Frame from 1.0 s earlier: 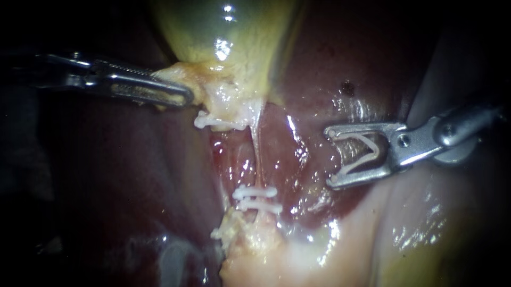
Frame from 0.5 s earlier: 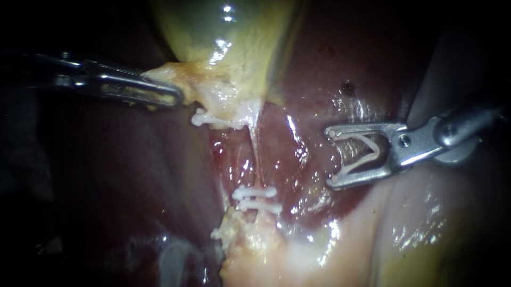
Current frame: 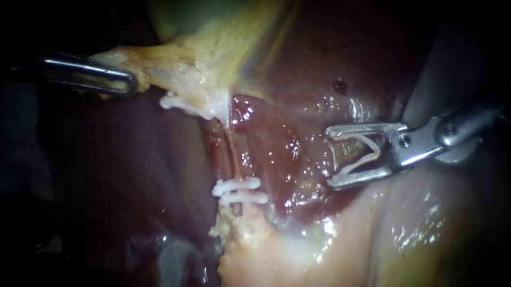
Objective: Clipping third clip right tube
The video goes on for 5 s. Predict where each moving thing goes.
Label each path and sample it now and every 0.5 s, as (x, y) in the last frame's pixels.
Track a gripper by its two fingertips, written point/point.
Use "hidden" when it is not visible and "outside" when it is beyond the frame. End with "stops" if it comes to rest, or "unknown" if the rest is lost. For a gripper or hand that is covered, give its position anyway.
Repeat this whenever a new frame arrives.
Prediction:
white surgical clip: (355, 151) (354, 151) (319, 143) (284, 140) (256, 139) (236, 136) (226, 145) (223, 149) (220, 155) (217, 151) (212, 147)
thin pink tube: (234, 153) (229, 149) (231, 150) (231, 151) (231, 151) (231, 151) (232, 151) (231, 152) (226, 155) (225, 153) (223, 151)
right gripper: (326, 132)/(328, 183) (324, 131)/(327, 183) (290, 122)/(288, 171) (259, 121)/(253, 166) (236, 121)/(227, 163) (216, 118)/(205, 159) (203, 129)/(197, 168) (198, 135)/(194, 173) (191, 141)/(191, 181) (186, 137)/(188, 176) (181, 137)/(183, 167)

